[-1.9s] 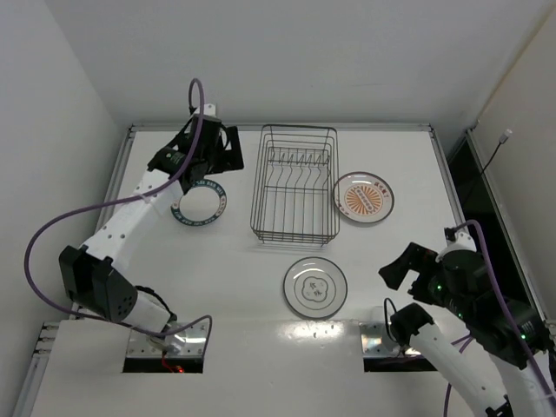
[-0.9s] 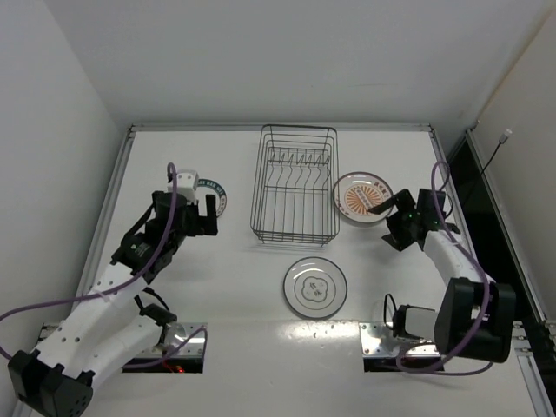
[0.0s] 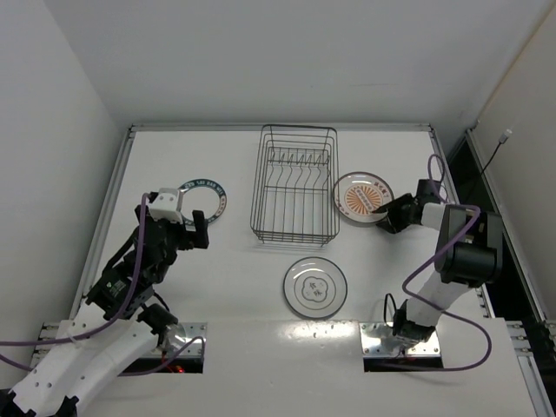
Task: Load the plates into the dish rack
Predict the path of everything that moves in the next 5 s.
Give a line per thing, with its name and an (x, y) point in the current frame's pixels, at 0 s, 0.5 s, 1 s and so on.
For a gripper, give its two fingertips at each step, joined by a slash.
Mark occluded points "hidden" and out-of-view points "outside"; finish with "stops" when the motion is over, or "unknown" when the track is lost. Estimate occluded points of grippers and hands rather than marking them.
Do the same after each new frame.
orange sunburst plate: (364, 197) (378, 185) (365, 147) (333, 153) (326, 154) (326, 158) stops
white plate with thin dark rim: (315, 288) (315, 288) (315, 288) (315, 288) (315, 288) (315, 288) (315, 288) (315, 288) (312, 289) (317, 270) (314, 168)
robot's right gripper: (375, 213)/(378, 221) (393, 198)/(393, 198) (376, 151)/(376, 151) (355, 150)/(355, 150) (337, 150)/(337, 150) (324, 160)/(334, 160) (343, 217)/(365, 221) (339, 284)/(350, 293) (337, 290)/(337, 291) (345, 270)/(345, 270) (339, 156)/(339, 156)

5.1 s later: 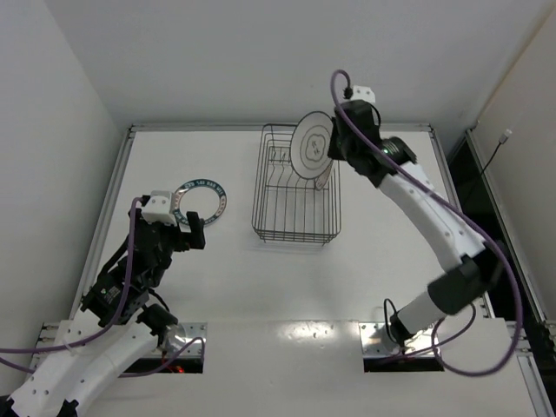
white plate with thin dark rim: (313, 145) (316, 141) (305, 154) (310, 159) stops
teal-rimmed plate: (199, 202) (199, 202) (199, 202) (199, 202) (199, 202) (199, 202) (199, 202) (191, 204) (190, 192) (226, 134) (296, 135)
robot's left gripper: (169, 217)/(203, 220) (169, 217)/(204, 220) (170, 217)/(204, 220) (173, 217)/(207, 221) (190, 222)/(221, 226) (201, 221)/(228, 222) (207, 205)/(230, 208) (211, 207)/(211, 207) (202, 188)/(202, 188) (228, 115)/(228, 115) (291, 126)/(291, 126)
robot's right gripper: (336, 145)/(336, 145) (339, 139)/(339, 139) (319, 158)/(319, 158) (309, 161)/(326, 159) (335, 173)/(335, 173) (339, 211)/(339, 211) (340, 217)/(340, 217) (342, 221)/(342, 221) (345, 223)/(345, 223) (351, 232)/(351, 232) (360, 235)/(361, 235)

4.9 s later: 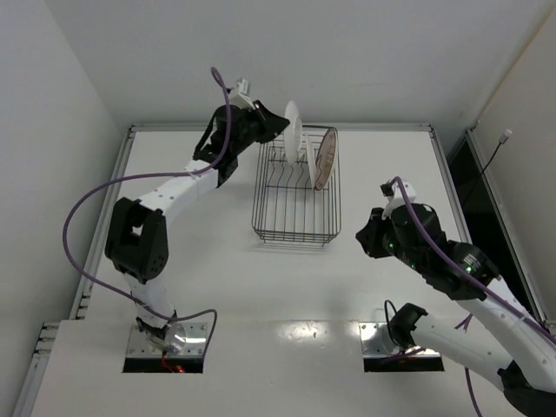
teal-rimmed plate: (293, 133) (310, 142) (311, 141) (305, 149) (304, 160) stops
robot's left gripper: (288, 120)/(288, 120) (308, 130)/(308, 130) (308, 127)/(308, 127) (305, 135)/(305, 135) (309, 151)/(309, 151) (304, 155)/(316, 155) (283, 147)/(310, 149) (217, 188)/(249, 200) (192, 212)/(224, 224) stops
robot's right gripper: (358, 235)/(359, 235) (365, 239)/(365, 239) (366, 243)/(367, 243) (366, 243)/(367, 242) (366, 243)/(367, 243) (361, 244)/(371, 243) (361, 238)/(392, 237) (355, 258)/(383, 259) (346, 267)/(373, 268) (345, 268)/(372, 270) (351, 190)/(383, 195)

